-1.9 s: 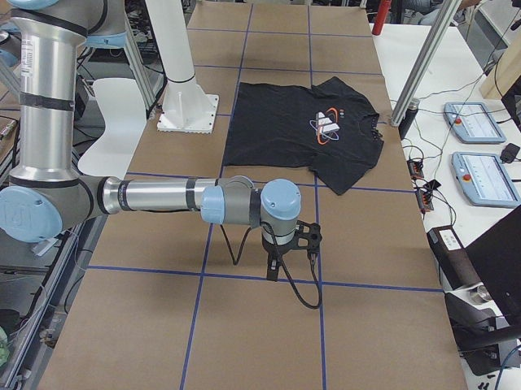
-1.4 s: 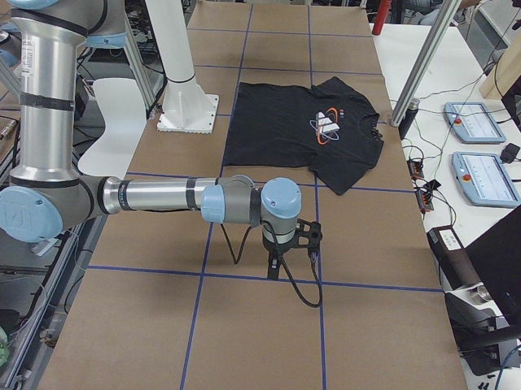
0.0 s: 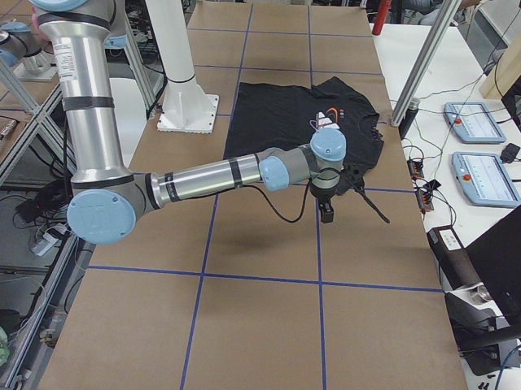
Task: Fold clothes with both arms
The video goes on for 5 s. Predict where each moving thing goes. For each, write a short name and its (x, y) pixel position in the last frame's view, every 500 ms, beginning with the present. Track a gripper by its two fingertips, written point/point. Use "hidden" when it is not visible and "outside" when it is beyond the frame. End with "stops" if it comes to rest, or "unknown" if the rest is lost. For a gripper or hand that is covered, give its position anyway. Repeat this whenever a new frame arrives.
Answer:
robot's left gripper: outside outside/(329, 6) (335, 6)/(331, 12) stops
robot's right gripper: (318, 195)/(325, 219) (333, 178)/(343, 199) (338, 173)/(349, 190) (347, 172)/(357, 188) (344, 171)/(354, 188) (341, 179)/(349, 196) (339, 182)/(346, 195) (338, 183)/(344, 196) (336, 184)/(341, 196) (335, 186)/(340, 198) (336, 188)/(339, 194)

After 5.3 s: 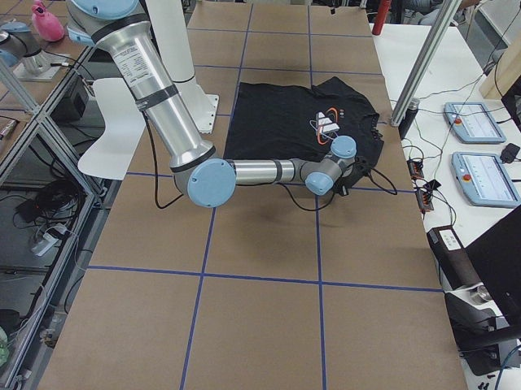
robot's left gripper: (337, 9)/(333, 15) (337, 9)/(333, 15) (337, 9)/(333, 15) (336, 9)/(332, 15) (336, 9)/(332, 15) (336, 9)/(332, 15) (336, 14)/(333, 20) (340, 37)/(338, 43) (337, 61)/(337, 67) (337, 70)/(337, 75) (336, 73)/(336, 77)
robot's right gripper: (338, 190)/(338, 190) (342, 179)/(342, 180) (344, 153)/(344, 154) (347, 132)/(347, 132) (349, 129)/(349, 130) (349, 127)/(350, 130) (349, 111)/(353, 125) (343, 102)/(345, 120) stops

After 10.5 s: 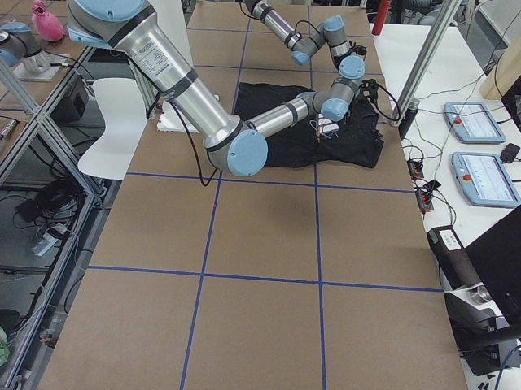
robot's left gripper: (351, 95)/(351, 95) (348, 100)/(348, 100) (348, 98)/(350, 99) (336, 89)/(341, 90) (312, 71)/(316, 72) (291, 54)/(295, 55) (287, 50)/(290, 52) stops
robot's right gripper: (344, 103)/(347, 122) (345, 104)/(347, 123) (345, 104)/(347, 123) (338, 106)/(340, 125) (324, 113)/(321, 132) (301, 124)/(297, 144) (270, 137)/(265, 156) (244, 147)/(240, 165) (234, 149)/(231, 166) stops

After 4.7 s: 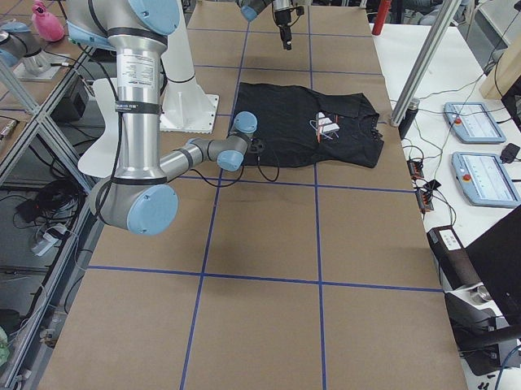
robot's left gripper: (287, 50)/(290, 51) (286, 50)/(289, 51) (286, 50)/(289, 51) (286, 50)/(289, 51) (285, 51)/(288, 52) (271, 63)/(273, 66) (257, 73)/(259, 77) (251, 77)/(252, 82) (247, 79)/(248, 85) (243, 81)/(244, 87) (243, 81)/(243, 87)
robot's right gripper: (234, 152)/(231, 167) (233, 153)/(230, 167) (231, 155)/(229, 167) (229, 161)/(229, 162) (229, 157)/(229, 158) (234, 153)/(233, 153) (237, 147)/(237, 148) (237, 146)/(237, 146) stops

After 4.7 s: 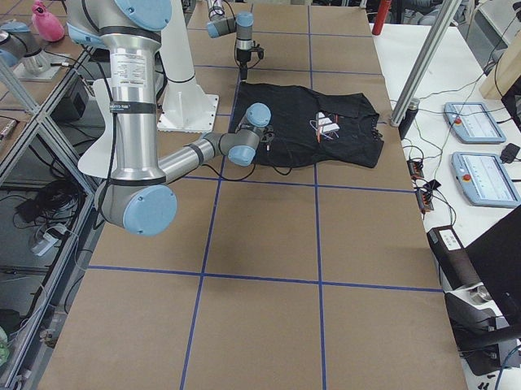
black printed T-shirt: (304, 127) (304, 127) (304, 127) (304, 127) (304, 127) (304, 127) (304, 127) (304, 126) (304, 126) (295, 125) (275, 125)
robot's left gripper: (243, 81)/(244, 87) (243, 81)/(243, 87) (241, 82)/(242, 88) (239, 83)/(240, 89) (239, 83)/(240, 89) (239, 84)/(240, 89) (239, 86)/(240, 89) (239, 87)/(239, 87) (241, 85)/(241, 85) (235, 75)/(235, 75) (222, 66)/(222, 67)
robot's right gripper: (238, 143)/(238, 144) (238, 143)/(238, 143) (238, 142)/(237, 143) (238, 142)/(237, 143) (238, 142)/(237, 143) (238, 142)/(237, 143) (238, 143)/(238, 143) (238, 143)/(237, 143) (238, 142)/(238, 143) (226, 137)/(226, 138) (203, 142)/(203, 143)

